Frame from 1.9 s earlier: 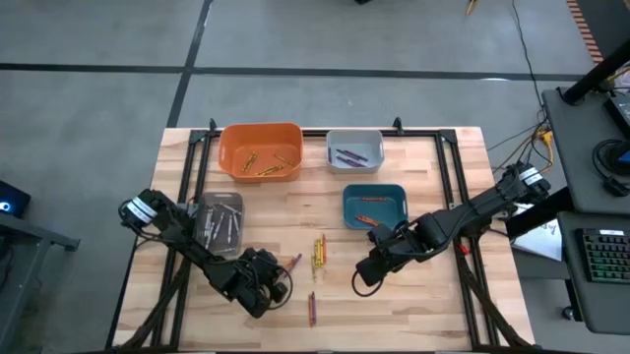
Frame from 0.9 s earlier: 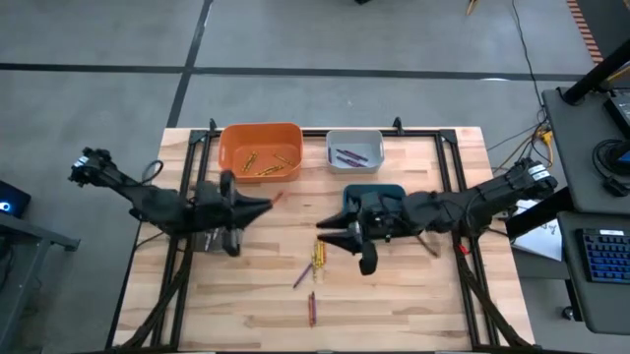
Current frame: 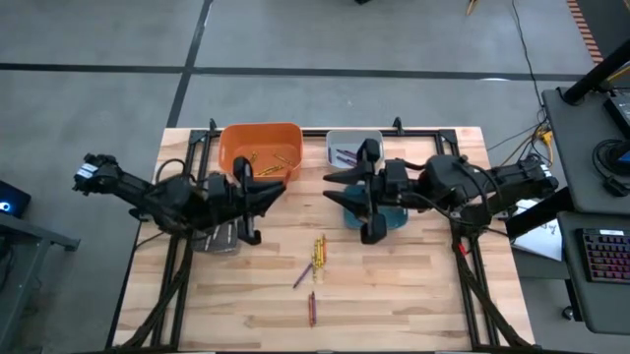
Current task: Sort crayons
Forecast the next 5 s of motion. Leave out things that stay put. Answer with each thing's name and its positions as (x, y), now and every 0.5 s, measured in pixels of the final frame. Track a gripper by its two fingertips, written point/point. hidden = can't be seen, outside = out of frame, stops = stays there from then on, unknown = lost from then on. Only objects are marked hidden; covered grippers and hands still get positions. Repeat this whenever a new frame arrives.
orange crayon: (285, 180) (289, 175) (294, 171) (300, 166) (317, 170) (349, 188) (368, 200) (368, 200) (368, 201) hidden hidden
robot's left gripper: (284, 186)/(284, 186) (292, 176)/(292, 176) (293, 173)/(293, 173) (299, 171)/(299, 171) (302, 170)/(302, 171) (299, 165)/(301, 172) (301, 167)/(303, 175) (302, 192)/(306, 199) (295, 251)/(299, 258) (302, 258)/(305, 267) (307, 266)/(309, 277)
robot's right gripper: (324, 191)/(324, 178) (315, 180)/(316, 169) (300, 169)/(302, 160) (293, 163)/(295, 154) (296, 160)/(296, 159) (331, 172)/(331, 171) (373, 201)/(374, 201) (361, 203)/(364, 198) (341, 192)/(346, 187) (340, 198)/(344, 194) (340, 205)/(345, 200)

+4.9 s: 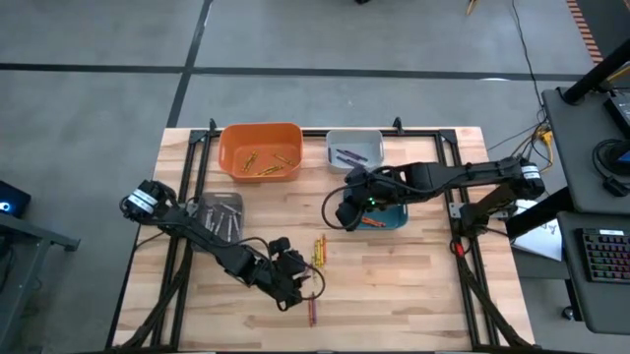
purple crayon: (302, 275) (302, 275) (302, 275) (294, 264) (285, 252) (284, 235) (288, 214) (292, 193) (309, 173) (321, 160) hidden
robot's left gripper: (307, 266)/(310, 277) (301, 265)/(303, 275) (300, 268)/(303, 276) (295, 268)/(296, 270) (280, 260)/(280, 260) (276, 217)/(276, 217) (277, 193)/(277, 193) (292, 193)/(292, 193) (288, 186)/(291, 191) (274, 170)/(280, 179) (272, 167)/(279, 174)
robot's right gripper: (340, 205)/(345, 200) (340, 205)/(345, 200) (340, 205)/(345, 200) (340, 205)/(345, 200) (340, 207)/(344, 202) (312, 203)/(314, 196) (293, 194)/(294, 184) (288, 192)/(289, 183) (290, 181)/(290, 180) (349, 140)/(350, 140) (359, 140)/(360, 140)

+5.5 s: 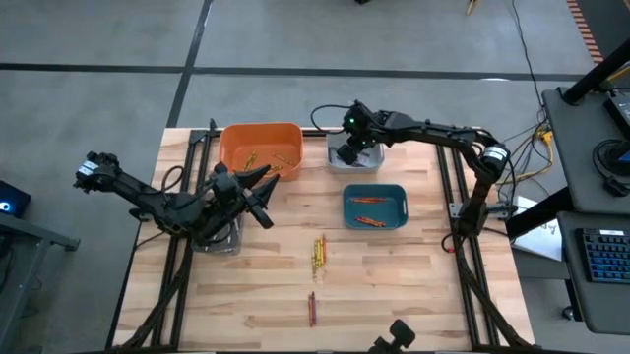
yellow crayon: (314, 268) (314, 268) (314, 268) hidden hidden hidden hidden hidden (296, 235) (270, 183) (251, 147)
orange crayon: (324, 249) (324, 249) (324, 249) (324, 249) (324, 249) (331, 248) (347, 247) (360, 246) hidden hidden hidden
yellow crayon: (316, 255) (316, 255) (316, 255) (316, 255) (316, 255) (321, 255) (335, 255) (348, 254) (359, 253) stops
yellow crayon: (319, 253) (319, 253) (319, 253) (319, 253) (319, 253) (325, 253) (340, 253) (353, 252) (362, 251) stops
yellow crayon: (321, 253) (321, 253) (321, 253) (321, 253) (321, 253) (327, 253) (343, 252) (357, 251) (365, 249) stops
robot's left gripper: (271, 166)/(278, 174) (275, 174)/(282, 181) (299, 235)/(304, 240) (307, 268)/(314, 273) (312, 272)/(319, 277) (305, 274)/(311, 278) (300, 273)/(300, 273) (301, 248)/(301, 248) (292, 238)/(292, 238) (279, 187)/(279, 187) (246, 146)/(246, 146)
robot's right gripper: (350, 142)/(352, 141) (351, 143)/(353, 141) (349, 159)/(351, 158) (344, 201)/(346, 199) (348, 212)/(350, 209) (349, 212)/(351, 210) (350, 214)/(351, 212) (345, 221)/(347, 218) (320, 221)/(319, 216) (326, 212)/(325, 207) (321, 220)/(320, 216)

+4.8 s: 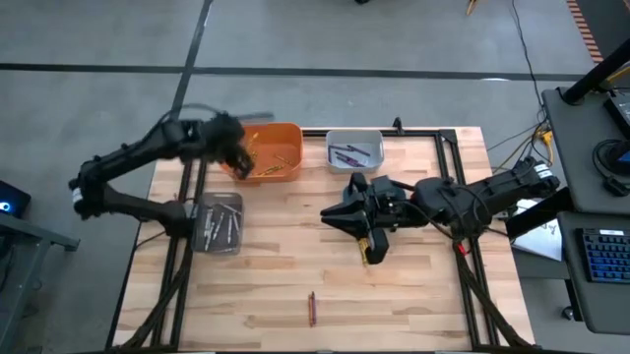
yellow crayon: (251, 144) (250, 152) (249, 161) (248, 169) hidden hidden hidden hidden hidden hidden hidden
yellow crayon: (362, 253) hidden hidden hidden hidden (362, 253) hidden hidden hidden hidden (340, 256)
yellow crayon: (364, 251) hidden hidden hidden hidden (364, 251) hidden hidden hidden hidden (348, 253)
yellow crayon: (367, 249) hidden hidden hidden hidden (367, 249) hidden hidden hidden hidden (354, 253)
robot's left gripper: (242, 154)/(242, 154) (252, 141)/(252, 141) (247, 142)/(249, 142) (257, 146)/(261, 149) (288, 166)/(292, 170) (292, 182)/(296, 186) stops
robot's right gripper: (322, 217)/(322, 213) (319, 216)/(319, 212) (319, 218)/(319, 214) (330, 238)/(331, 236) (378, 255)/(380, 253) (380, 253)/(383, 252) (372, 256)/(375, 254) (373, 254)/(375, 253) (374, 254)/(374, 253) (376, 260)/(376, 259) (366, 236)/(366, 236)

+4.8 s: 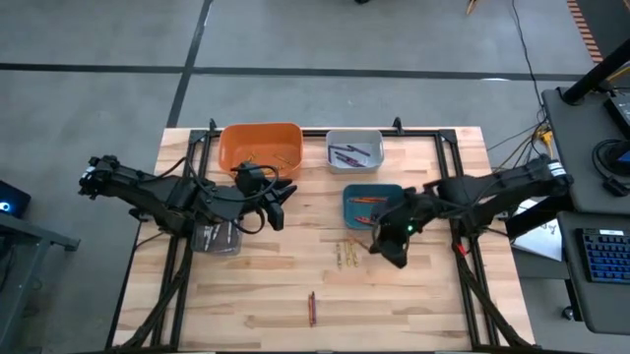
orange crayon: (362, 245) (362, 199) (366, 204) stops
robot's left gripper: (293, 182)/(297, 186) (293, 182)/(297, 186) (293, 182)/(297, 186) (293, 181)/(297, 186) (293, 182)/(297, 186) (306, 235)/(310, 238) (290, 296)/(295, 298) (303, 307)/(308, 308) (306, 304)/(311, 305) stops
robot's right gripper: (370, 255)/(370, 255) (373, 213)/(373, 213) (390, 205)/(390, 205) (384, 205)/(384, 205) (378, 207)/(379, 202) (371, 202)/(373, 197) (373, 207)/(374, 203) (370, 214)/(371, 210) stops

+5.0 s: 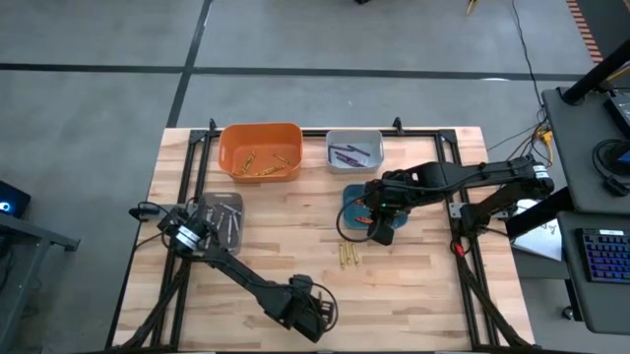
orange crayon: hidden hidden hidden hidden (302, 230) (315, 231) (323, 227) (326, 220) (326, 215) hidden hidden
robot's left gripper: (309, 306)/(314, 307) (306, 303)/(311, 304) (306, 301)/(306, 301) (300, 258)/(300, 258) (305, 222)/(305, 222) (319, 229)/(319, 229) (325, 224)/(325, 224) (326, 216)/(326, 216) (314, 199)/(315, 206) (288, 176)/(290, 184) (285, 181)/(287, 189)
robot's right gripper: (369, 218)/(371, 213) (369, 218)/(371, 213) (369, 218)/(371, 213) (371, 227)/(372, 222) (344, 242)/(343, 236) (326, 251)/(324, 244) (325, 243)/(323, 228) (322, 229)/(322, 227) (327, 218)/(328, 218) (374, 196)/(375, 196) (377, 205)/(377, 205)

